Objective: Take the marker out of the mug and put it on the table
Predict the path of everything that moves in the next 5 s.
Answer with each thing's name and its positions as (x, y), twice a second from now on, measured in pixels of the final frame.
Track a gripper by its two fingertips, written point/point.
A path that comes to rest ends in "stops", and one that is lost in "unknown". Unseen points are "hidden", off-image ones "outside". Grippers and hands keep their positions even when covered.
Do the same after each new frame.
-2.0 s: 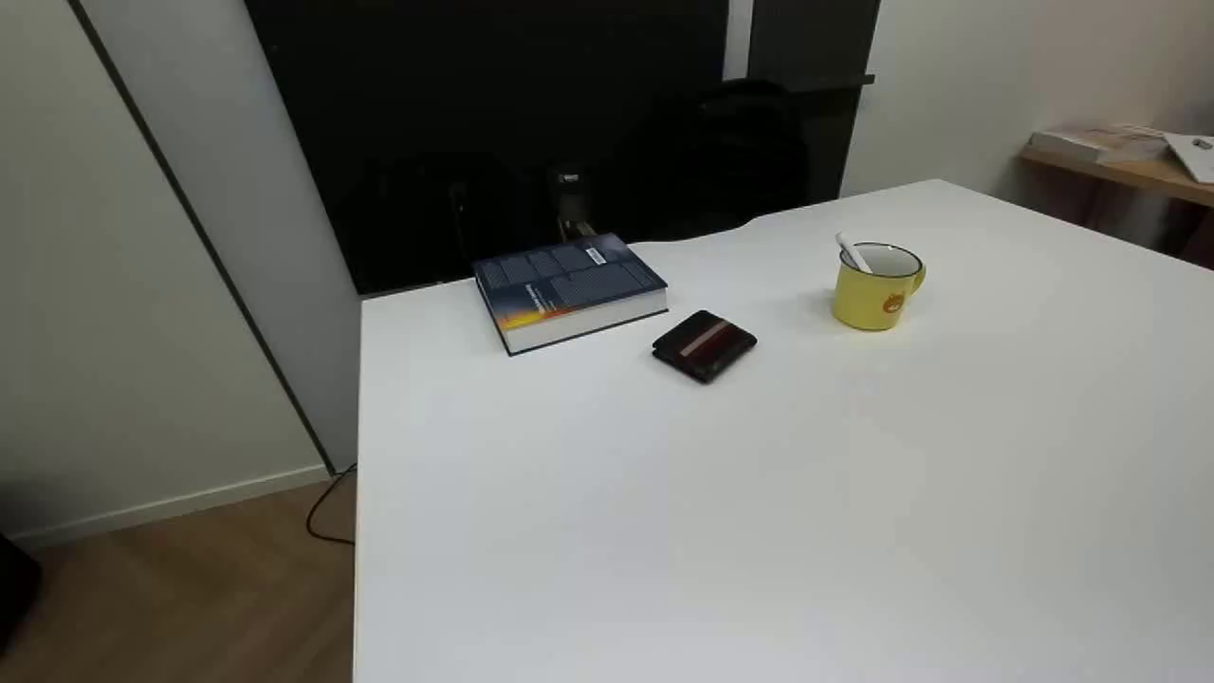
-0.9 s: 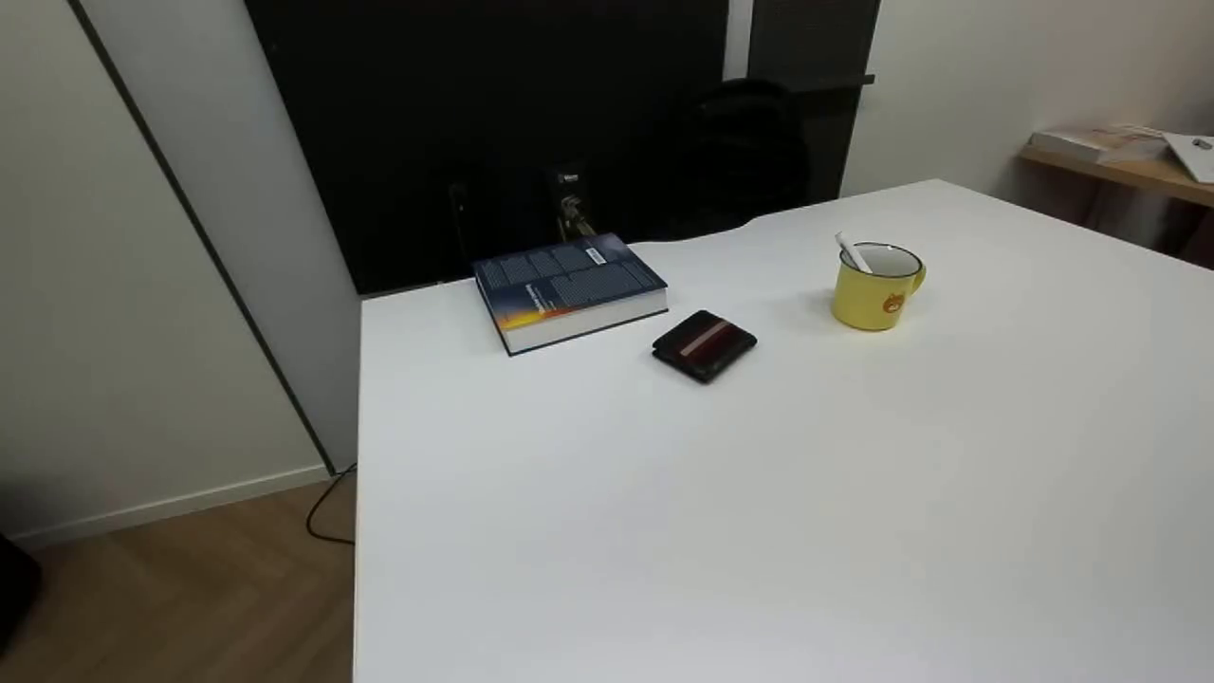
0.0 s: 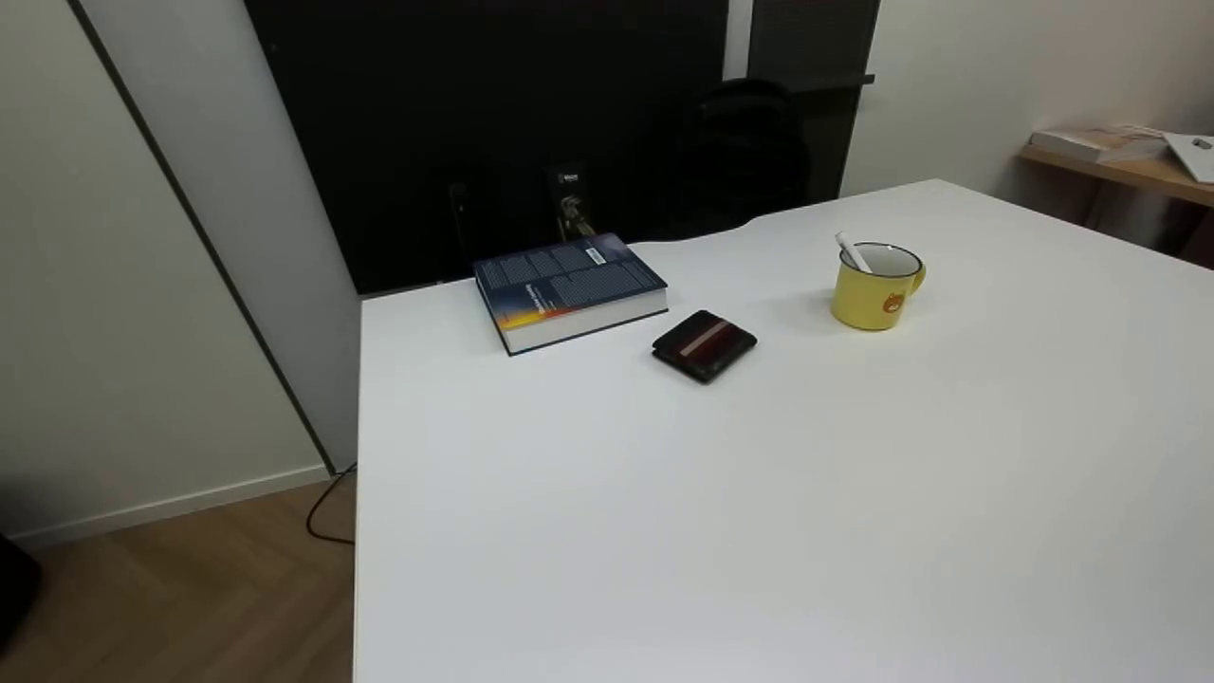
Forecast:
gripper: outside outside outside outside outside outside outside outside outside outside (1062, 39)/(1004, 46)

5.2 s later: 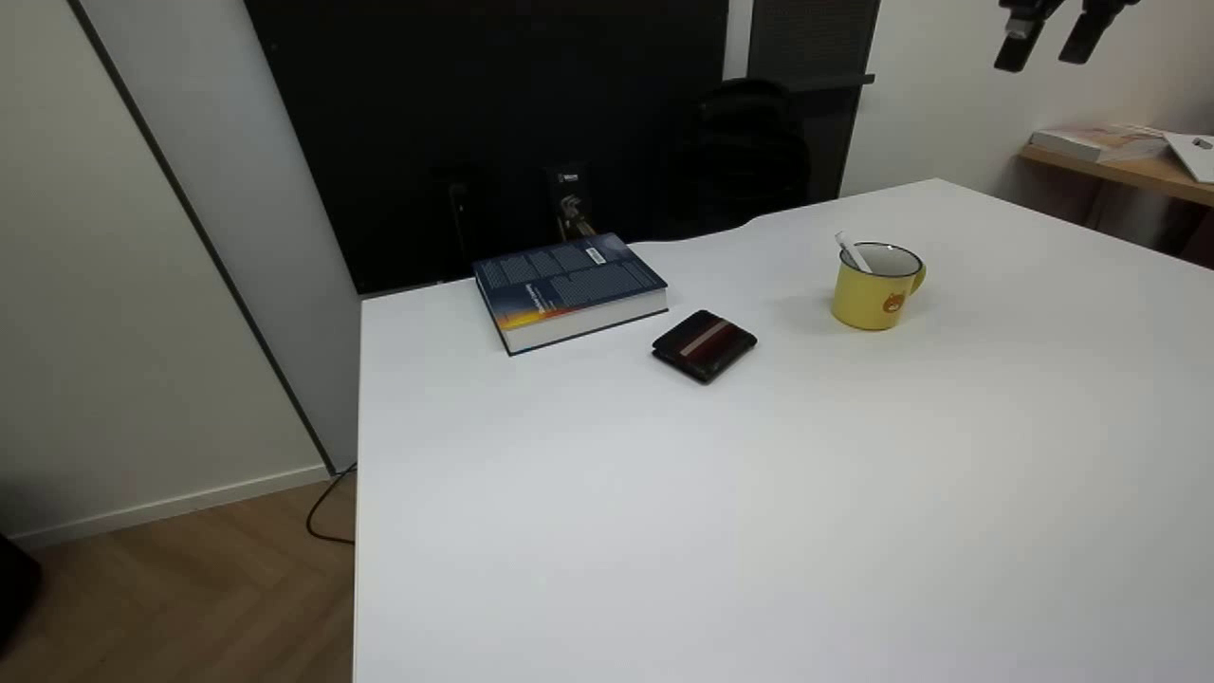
gripper: (1066, 60)/(1007, 68) (1069, 96)/(1009, 106) (1069, 106)/(1009, 116) (1050, 88)/(992, 99) (980, 73)/(926, 83) (920, 98)/(870, 108) (880, 140)/(833, 149) (874, 176)/(827, 183) (870, 196)/(823, 204) (867, 208)/(821, 217) (881, 218)/(836, 229)

